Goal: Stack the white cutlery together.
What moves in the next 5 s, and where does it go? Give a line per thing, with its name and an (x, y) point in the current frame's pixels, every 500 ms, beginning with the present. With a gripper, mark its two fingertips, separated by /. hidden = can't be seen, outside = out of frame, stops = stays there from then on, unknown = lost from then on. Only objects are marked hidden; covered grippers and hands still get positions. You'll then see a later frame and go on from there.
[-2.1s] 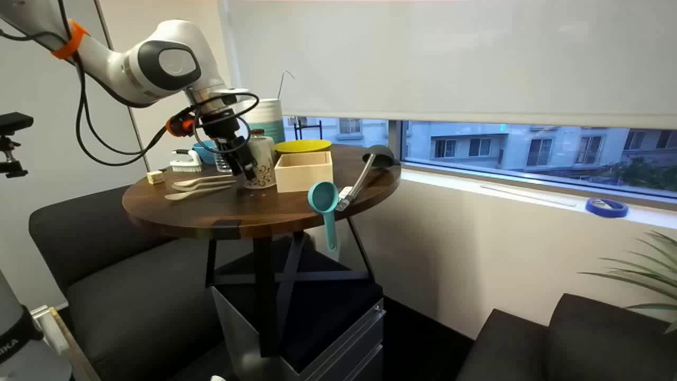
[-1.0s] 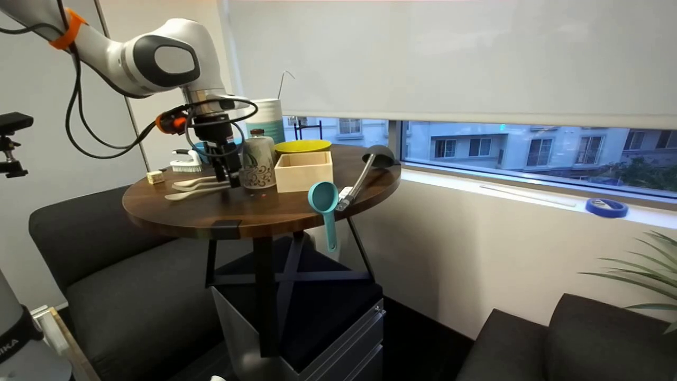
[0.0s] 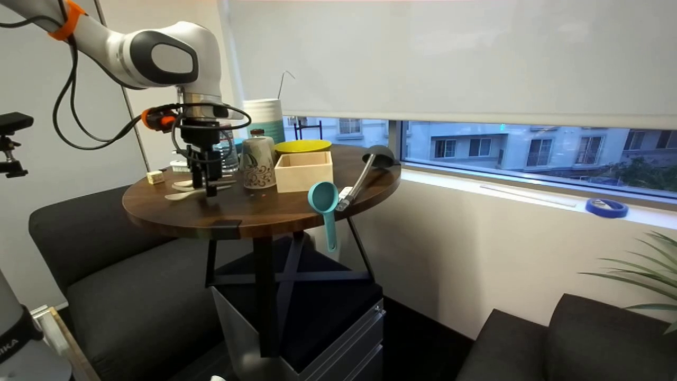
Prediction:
white plastic spoon: (195, 193) (196, 193) (197, 193) (191, 177) (187, 171) (194, 175) (198, 177) stops
gripper: (211, 195)/(199, 188) (205, 198)/(198, 194) (202, 194)/(200, 193) (196, 176)/(193, 175) (190, 173)/(188, 172) (199, 176)/(198, 175) (203, 178)/(202, 177) stops

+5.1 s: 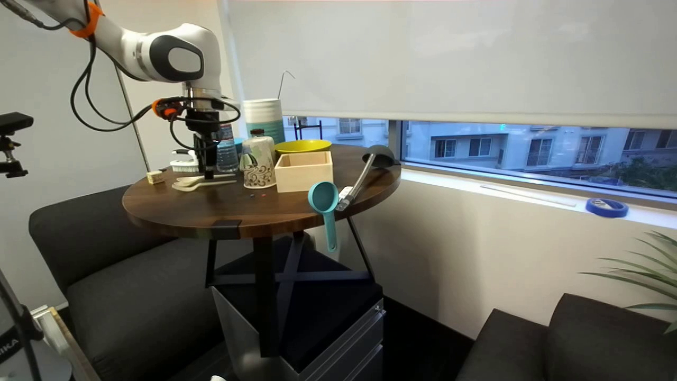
white plastic fork: (201, 185) (201, 185) (201, 185) (201, 185) (201, 185) (201, 185) (200, 179) stops
gripper: (209, 178)/(203, 173) (218, 179)/(213, 172) (221, 182)/(218, 177) (220, 184)/(218, 180) (218, 186)/(217, 183) (217, 185)/(217, 184) (217, 178)/(217, 177) (214, 170)/(213, 169) stops

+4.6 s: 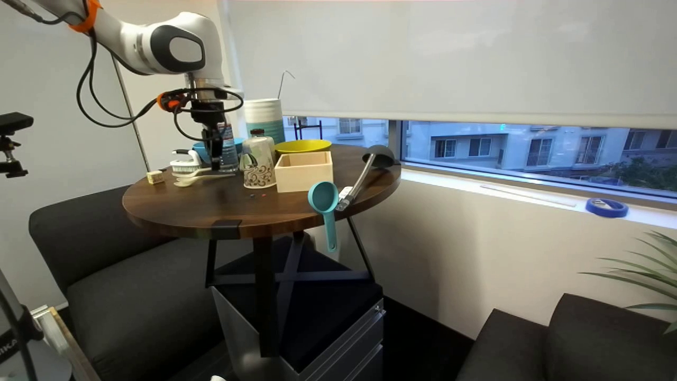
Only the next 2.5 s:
gripper: (216, 170)/(215, 169) (216, 172)/(215, 171) (216, 172)/(215, 171) (218, 173)/(213, 169) (218, 169)/(211, 162) (208, 163)/(203, 156)

